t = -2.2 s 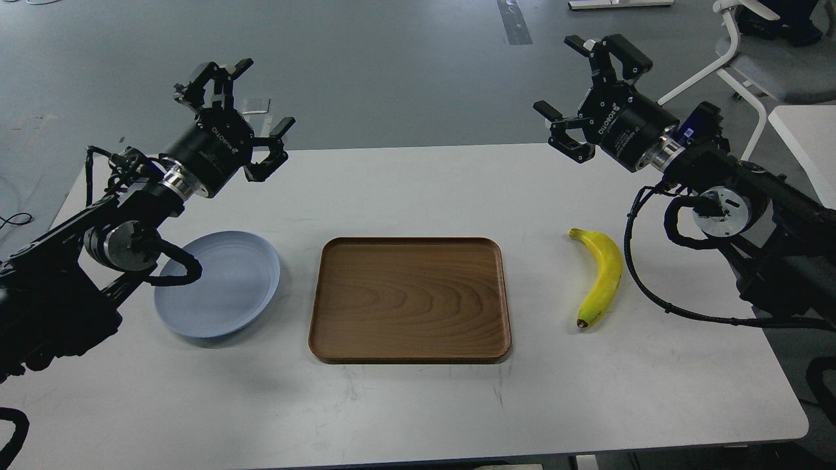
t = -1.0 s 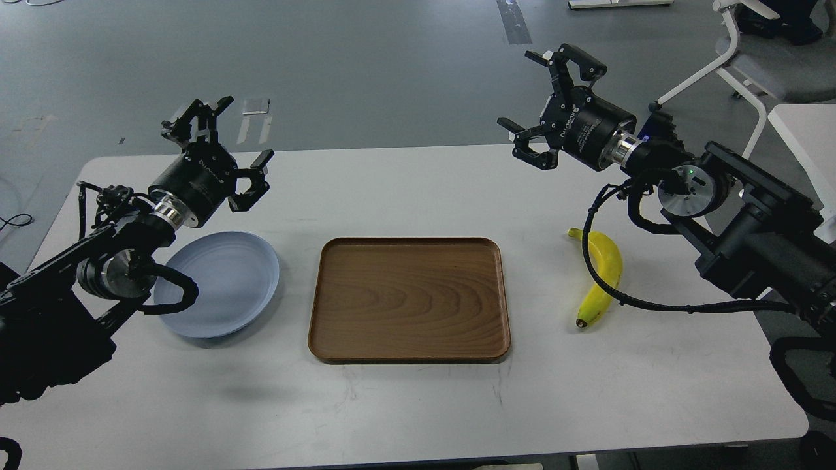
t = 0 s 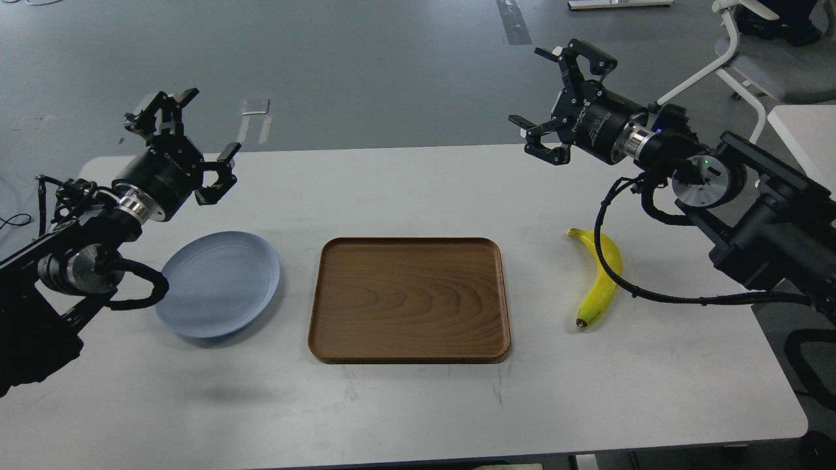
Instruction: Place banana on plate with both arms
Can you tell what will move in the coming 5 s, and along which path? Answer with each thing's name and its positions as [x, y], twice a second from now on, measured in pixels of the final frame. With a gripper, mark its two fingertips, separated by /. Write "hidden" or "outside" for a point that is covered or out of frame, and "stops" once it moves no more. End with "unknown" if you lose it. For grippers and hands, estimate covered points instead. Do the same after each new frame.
light blue plate: [217, 285] [217, 285] [217, 285] [217, 285] [217, 285] [217, 285] [217, 285] [219, 285] [233, 268] [315, 241] [434, 267]
robot's left gripper: [191, 95]/[231, 143] [217, 81]/[239, 129] [218, 222]/[176, 211] [145, 270]/[96, 265] [154, 259]/[112, 264] [166, 264]/[145, 266] [170, 274]/[161, 275] [166, 272]/[166, 272] [168, 258]/[168, 258] [269, 210]/[269, 210] [396, 235]/[396, 235]
robot's right gripper: [542, 53]/[515, 115] [545, 51]/[519, 112] [544, 65]/[520, 124] [538, 74]/[515, 133] [538, 76]/[515, 135] [534, 80]/[511, 138] [535, 81]/[513, 138] [536, 80]/[514, 138] [536, 79]/[514, 136] [543, 73]/[520, 130] [560, 66]/[535, 124]

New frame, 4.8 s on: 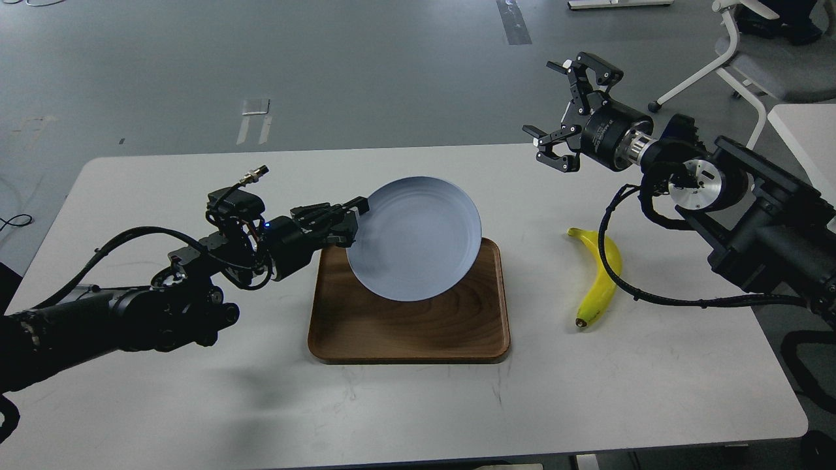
light blue plate: [414, 239] [429, 277] [420, 294] stops
yellow banana: [602, 275] [602, 275] [602, 275] [602, 275] [602, 275] [602, 275] [602, 275] [602, 275] [602, 274] [557, 235] [474, 260]
robot's left gripper: [367, 206]/[367, 206] [391, 255]/[391, 255] [381, 267]/[379, 266] [391, 268]/[356, 251] [370, 115]/[344, 138] [284, 63]/[297, 116] [286, 70]/[300, 123] [284, 88]/[296, 139] [281, 95]/[293, 146] [276, 95]/[288, 145] [264, 94]/[276, 144]
robot's right gripper: [554, 67]/[529, 125] [564, 66]/[539, 124] [569, 61]/[543, 119] [592, 57]/[565, 115] [623, 38]/[634, 81] [644, 170]/[682, 183] [613, 218]/[651, 233] [609, 258]/[632, 265] [614, 269]/[614, 269] [566, 207]/[566, 207] [469, 246]/[469, 246]

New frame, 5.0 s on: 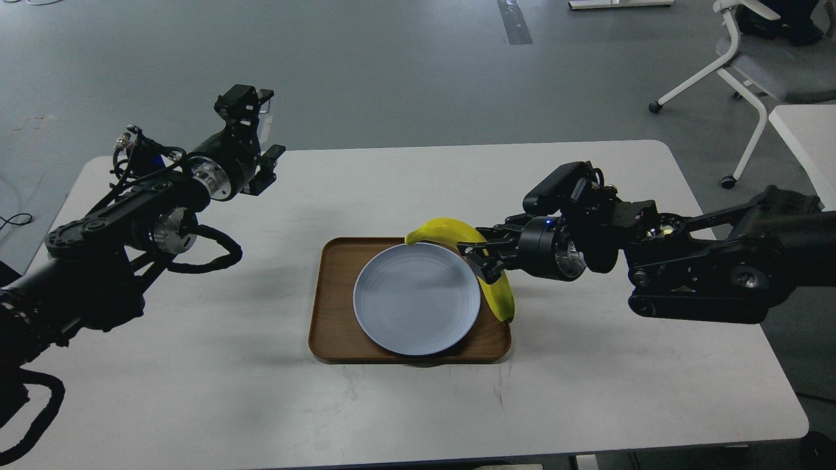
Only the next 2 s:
yellow banana: [472, 261] [436, 278] [439, 266] [441, 273] [438, 277]
robot's left gripper: [264, 94]/[276, 144] [240, 99]/[253, 148] [235, 99]/[249, 149] [242, 98]/[255, 148] [254, 94]/[269, 144]
robot's right gripper: [468, 246]/[468, 246] [436, 263]/[436, 263] [406, 262]/[446, 236] [427, 160]/[473, 159] [522, 92]/[516, 148]

